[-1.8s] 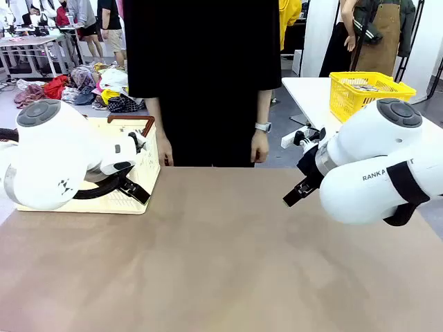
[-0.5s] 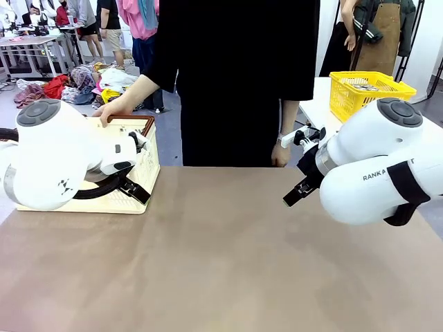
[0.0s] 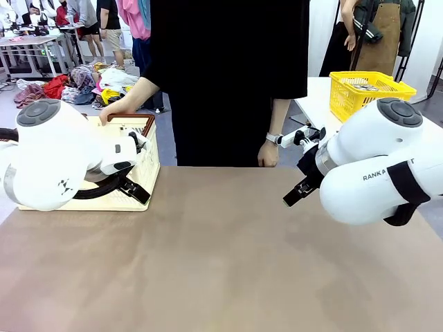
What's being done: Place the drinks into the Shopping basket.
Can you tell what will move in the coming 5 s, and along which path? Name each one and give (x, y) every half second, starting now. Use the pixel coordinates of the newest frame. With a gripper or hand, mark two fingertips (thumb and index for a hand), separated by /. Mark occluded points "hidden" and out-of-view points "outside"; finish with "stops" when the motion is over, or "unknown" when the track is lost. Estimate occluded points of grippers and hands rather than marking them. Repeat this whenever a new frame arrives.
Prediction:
green soda can: (359, 98) (359, 98) (359, 98) (359, 98) (359, 98) (359, 98) (359, 98) (359, 98) (368, 46) (354, 108) (326, 169)
hand on the left: (105, 124)/(98, 121) (107, 122)/(99, 119) (159, 146)/(154, 149) (174, 156)/(170, 158) (181, 164)/(175, 166) (188, 165)/(182, 167) (195, 165)/(188, 167) (202, 165)/(195, 167) (199, 166)/(192, 168) (185, 165)/(180, 167) (179, 161)/(174, 163)
hand on the right: (260, 165)/(267, 167) (259, 165)/(265, 166) (264, 164)/(270, 166) (267, 164)/(271, 167) (266, 163)/(269, 165) (292, 141)/(296, 142) (325, 113)/(331, 114) (357, 86)/(366, 86) (360, 51)/(365, 37) (335, 100)/(346, 99) (305, 157)/(326, 163)
robot's left gripper: (145, 203)/(123, 188) (151, 208)/(127, 204) (53, 139)/(49, 161) outside stops
robot's right gripper: (309, 188)/(287, 203) (308, 210)/(283, 211) (384, 151)/(379, 121) outside outside stops

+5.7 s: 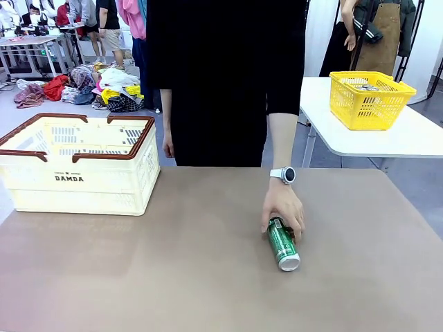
hand on the left: (173, 156)/(170, 158) (180, 158)/(177, 160) (196, 161)/(191, 163) (204, 163)/(198, 165) (200, 163)/(193, 165) (192, 163)/(186, 165) (186, 161)/(181, 163) (193, 164)/(186, 166) stops
hand on the right: (264, 232)/(298, 241) (271, 184)/(290, 184) (279, 173)/(290, 174) (285, 165)/(291, 168) (289, 162)/(293, 165) (273, 161)/(277, 163) (264, 161)/(268, 163) (268, 160)/(272, 161) stops
robot's left gripper: outside outside outside outside (91, 83)/(82, 122) (124, 108)/(111, 142) (133, 105)/(117, 140) (277, 137)/(235, 160) (289, 147)/(246, 165) (289, 147)/(246, 165) (295, 153)/(251, 168)

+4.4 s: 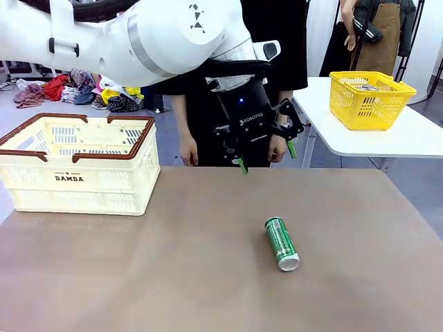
green soda can: (282, 244) (282, 244) (282, 244) (282, 244) (282, 244) (282, 244) (285, 245) (284, 219) (260, 158) (258, 158) (185, 136)
hand on the left: (196, 164)/(189, 166) (192, 163)/(186, 165) (211, 165)/(206, 167) (217, 165)/(210, 167) (204, 162)/(198, 165) (191, 160)/(186, 162) (189, 162)/(184, 165) stops
robot's left gripper: (289, 147)/(246, 165) (293, 156)/(250, 170) (304, 179)/(261, 185) (303, 212)/(264, 214) (301, 230)/(266, 232) (298, 242)/(265, 244) (294, 247)/(273, 248) (296, 231)/(276, 234) (275, 164)/(250, 163) (273, 163)/(247, 162) (260, 140)/(236, 140)

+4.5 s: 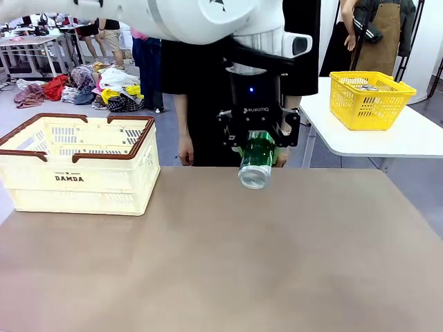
green soda can: (258, 158) (185, 136) (113, 114) (40, 92) (58, 108) (72, 127) (83, 149) (95, 161) (96, 162) (107, 179) (118, 183)
robot's left gripper: (273, 163)/(247, 162) (260, 140)/(236, 140) (120, 94)/(102, 100) (61, 97)/(43, 105) (67, 104)/(49, 111) (96, 134)/(81, 137) (98, 154)/(83, 156) (106, 165)/(91, 167) (107, 166)/(92, 168) (109, 163)/(89, 166) (111, 154)/(84, 158)

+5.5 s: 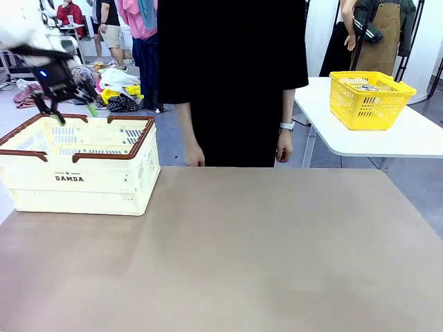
blue Pocari Sweat can: (366, 100) (366, 100) (366, 100) (365, 87) (368, 44) (267, 163) (207, 216) (199, 224) stops
hand on the left: (203, 165)/(196, 168) (247, 164)/(242, 169) (240, 163)/(235, 167) (232, 164)/(227, 168) (225, 166)/(219, 169) (186, 156)/(182, 158) (178, 147)/(175, 150) (179, 149)/(176, 151) (191, 156)/(187, 158) (202, 162)/(197, 164) (214, 163)/(209, 166)
hand on the right: (278, 160)/(282, 162) (286, 115)/(294, 118) (364, 77)/(374, 75) (361, 84)/(372, 78) (363, 37)/(377, 29) (262, 143)/(273, 156) (201, 191)/(206, 213) (208, 194)/(212, 221) (246, 179)/(250, 193) (284, 163)/(288, 166) (320, 126)/(325, 124)
robot's left gripper: (93, 114)/(64, 123) (2, 65)/outside outside outside/(11, 118) outside/(11, 118) outside/(12, 118) outside/(12, 118) outside/(12, 118) (1, 69)/(22, 114) (149, 63)/(130, 103) (210, 127)/(174, 142)

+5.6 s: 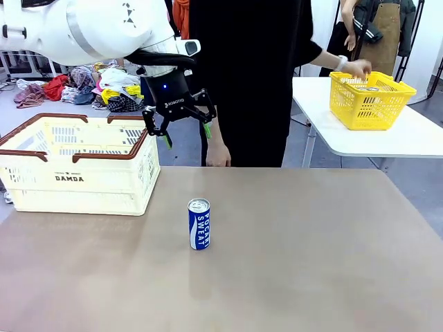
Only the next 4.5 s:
green soda can: (362, 102) (367, 91) (370, 67) (295, 143) (262, 182) (260, 215) (258, 249) stops
hand on the left: (229, 165)/(224, 168) (218, 165)/(212, 167) outside outside (182, 154)/(178, 156) (183, 148)/(179, 150) (184, 143)/(181, 145) (184, 148)/(181, 150) (196, 158)/(192, 160) (204, 161)/(199, 164)
hand on the right: (363, 80)/(369, 75) (365, 77)/(370, 79) (367, 49)/(364, 66) (286, 134)/(289, 157) (257, 173)/(267, 194) (251, 205)/(261, 230) (244, 238)/(255, 266) (259, 219)/(287, 239) (284, 163)/(289, 166) (294, 166)/(300, 169)
robot's left gripper: (209, 138)/(173, 147) (217, 167)/(181, 169) (215, 202)/(180, 197) (216, 217)/(183, 211) (185, 153)/(150, 154) (46, 139)/(34, 149) outside (22, 141)/(21, 161) (132, 126)/(101, 145) (213, 175)/(174, 175)

